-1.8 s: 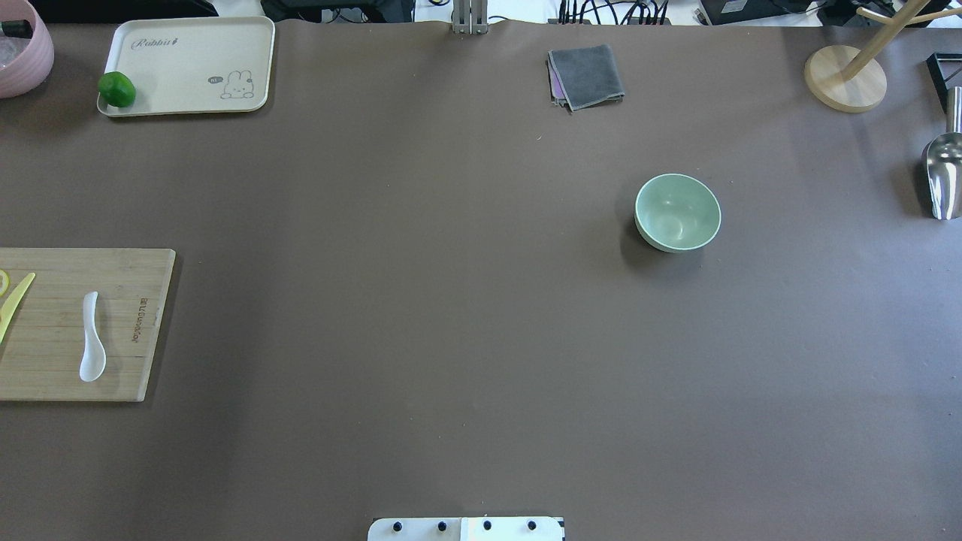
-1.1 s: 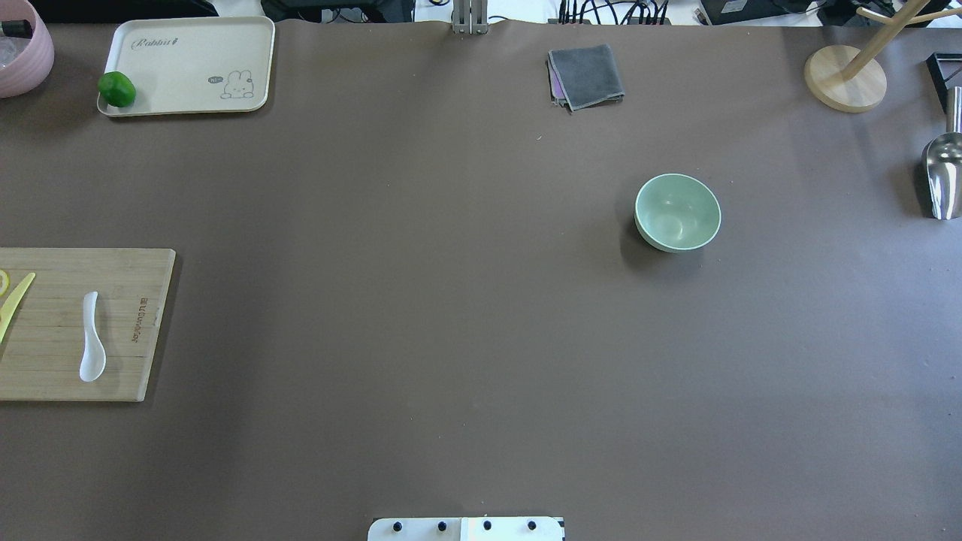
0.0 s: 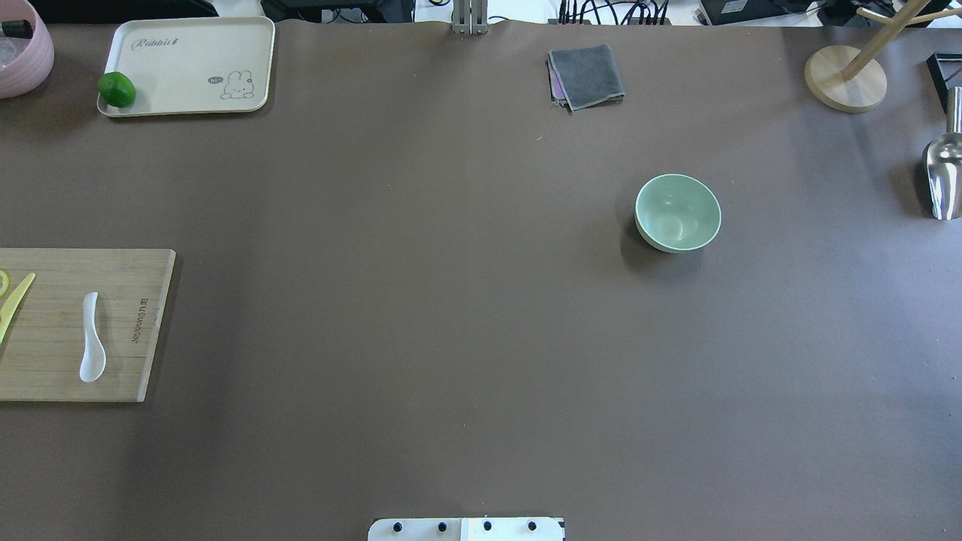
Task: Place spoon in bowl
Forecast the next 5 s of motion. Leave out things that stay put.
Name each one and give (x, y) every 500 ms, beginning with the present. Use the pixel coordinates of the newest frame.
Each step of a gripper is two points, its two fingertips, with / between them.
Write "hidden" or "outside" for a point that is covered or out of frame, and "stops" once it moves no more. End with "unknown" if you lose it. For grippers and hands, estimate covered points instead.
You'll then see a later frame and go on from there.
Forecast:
mint green bowl: (678, 212) (678, 212) (664, 212) (649, 212) (619, 211) (524, 211) (480, 253) (455, 277) stops
robot's left gripper: outside outside outside outside outside outside outside outside outside outside outside/(34, 240)
robot's right gripper: outside (793, 173)/(850, 181) (696, 210)/(744, 221) (686, 230)/(715, 237) (655, 216)/(657, 217) (556, 224)/(558, 225) (493, 281)/(495, 282) (477, 255)/(510, 268) (550, 160)/(612, 175) (754, 103)/(817, 105) outside

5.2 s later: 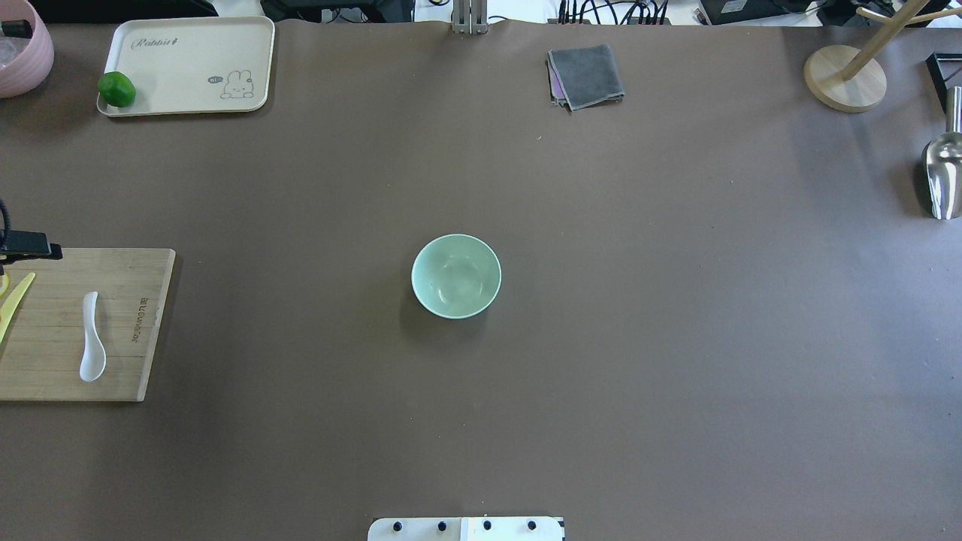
white soup spoon: (92, 340) (92, 340) (92, 340) (92, 340) (100, 336) (161, 302) (294, 255) (381, 249) (442, 262) (454, 264) (454, 264)
robot's left gripper: (16, 265)/(69, 251) (77, 285)/(118, 275) (83, 300)/(114, 294) (88, 306)/(111, 301) (106, 300)/(115, 299) (193, 252)/(203, 249) (349, 212)/(358, 207) (424, 220)/(433, 214) (428, 241)/(459, 224) (348, 254)/(410, 240) (152, 201)/(228, 211)

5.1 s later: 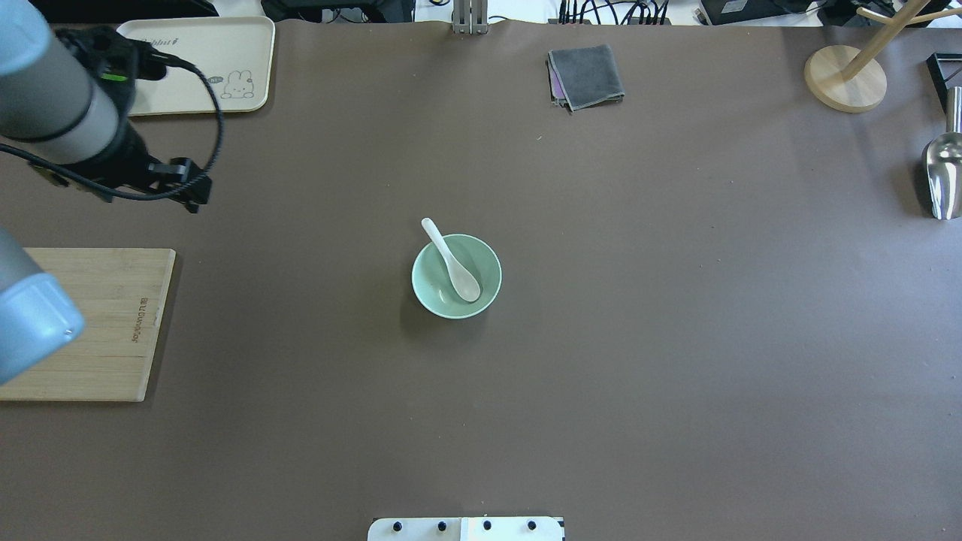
robot's left gripper: (126, 199)/(203, 210) outside/(3, 200) outside outside outside outside outside stops

